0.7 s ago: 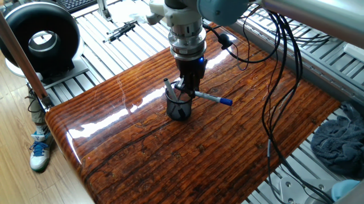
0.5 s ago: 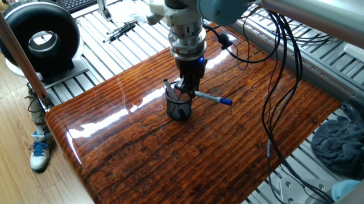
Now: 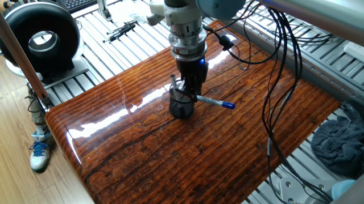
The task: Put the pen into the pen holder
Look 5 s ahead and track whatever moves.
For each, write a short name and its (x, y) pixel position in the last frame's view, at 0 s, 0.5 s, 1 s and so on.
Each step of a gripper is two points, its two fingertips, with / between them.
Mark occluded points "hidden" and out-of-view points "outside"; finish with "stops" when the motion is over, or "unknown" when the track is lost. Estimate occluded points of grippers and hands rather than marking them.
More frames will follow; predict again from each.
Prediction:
white marker with blue cap: (214, 101) (216, 101) (212, 91) (208, 87) (205, 90) (201, 91) (198, 93) (195, 94) (189, 92) (179, 92) (172, 93)
black mesh pen holder: (181, 100) (183, 99) (183, 99) (183, 99) (183, 99) (183, 99) (183, 99) (183, 98) (179, 98) (173, 97) (169, 97)
gray marker with black cap: (177, 95) (180, 94) (180, 93) (180, 93) (180, 93) (180, 94) (179, 95) (179, 95) (178, 93) (175, 91) (171, 90)
thin black pen: hidden hidden (186, 91) (186, 91) (186, 91) (186, 91) (186, 91) (186, 92) (182, 93) (175, 94) (173, 94)
gripper: (196, 99)/(196, 99) (199, 100)/(199, 100) (194, 89)/(194, 89) (191, 86)/(191, 85) (189, 89)/(189, 88) (185, 90)/(185, 89) (180, 92)/(180, 91) (173, 94)/(178, 89) (167, 95)/(176, 86) (164, 94)/(173, 84) (161, 94)/(171, 84)

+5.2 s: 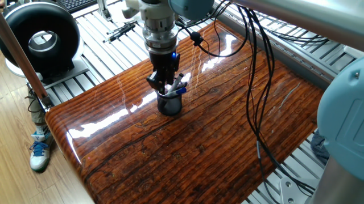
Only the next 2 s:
gripper: (162, 93)/(170, 85) (164, 89)/(171, 82) (164, 83)/(171, 76) (166, 70)/(166, 70) (165, 66)/(166, 66)

